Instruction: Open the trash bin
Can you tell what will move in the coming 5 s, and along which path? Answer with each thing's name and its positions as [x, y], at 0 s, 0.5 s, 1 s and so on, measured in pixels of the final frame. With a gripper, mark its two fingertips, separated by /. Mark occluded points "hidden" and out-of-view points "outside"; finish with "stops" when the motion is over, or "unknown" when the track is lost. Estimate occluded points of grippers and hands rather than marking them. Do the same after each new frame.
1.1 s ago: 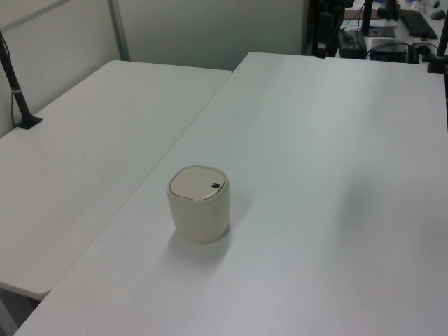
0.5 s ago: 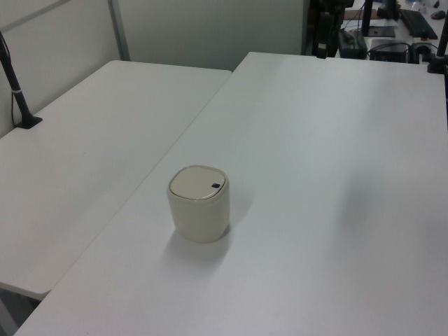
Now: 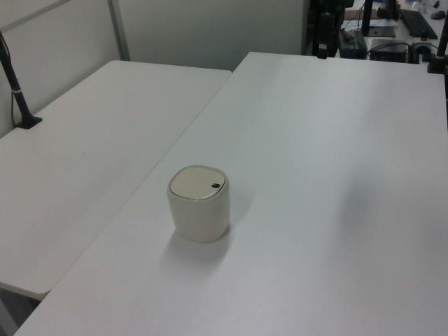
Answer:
gripper: [331, 46]/[322, 58] [328, 49]/[325, 62] [309, 76]/[308, 82] [261, 100]/[261, 101] [229, 143]/[229, 143] [212, 162]/[212, 162] [212, 182]/[212, 182] [210, 185]/[210, 185] [217, 137]/[216, 137] [280, 82]/[259, 87] [346, 49]/[325, 60]

